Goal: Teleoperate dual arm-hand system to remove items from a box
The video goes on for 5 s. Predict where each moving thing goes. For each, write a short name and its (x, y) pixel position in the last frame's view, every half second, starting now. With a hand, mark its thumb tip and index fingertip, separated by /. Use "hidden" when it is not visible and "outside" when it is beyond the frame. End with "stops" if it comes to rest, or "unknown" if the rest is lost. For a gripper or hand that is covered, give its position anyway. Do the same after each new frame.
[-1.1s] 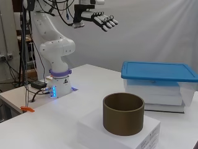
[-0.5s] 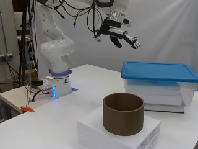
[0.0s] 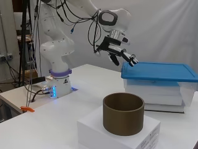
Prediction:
blue plastic lid: (159, 71) (159, 71) (185, 70) (190, 70) (193, 70) (196, 70) (197, 70) hidden hidden hidden hidden
red and white snack packet: hidden hidden (146, 77) (146, 77) (149, 77) (151, 77) (152, 77) (152, 77) (152, 77) (149, 71) (139, 57)
five-fingered robot hand: (118, 65)/(137, 62) (122, 73)/(136, 68) (131, 51)/(142, 47) (144, 22)/(158, 20) (144, 44)/(157, 47) (145, 67)/(155, 73) (148, 69)/(163, 75) (146, 69)/(162, 75) (143, 70)/(162, 75) (139, 67)/(156, 70) (130, 60)/(141, 58)

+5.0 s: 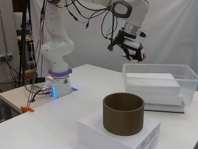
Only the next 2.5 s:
red and white snack packet: (139, 57) (114, 44) (98, 38) (108, 63) (117, 88) (126, 113)
five-fingered robot hand: (130, 60)/(141, 58) (107, 46)/(118, 43) (89, 39)/(101, 35) (107, 49)/(122, 47) (124, 59)/(143, 60) (141, 69)/(163, 72)

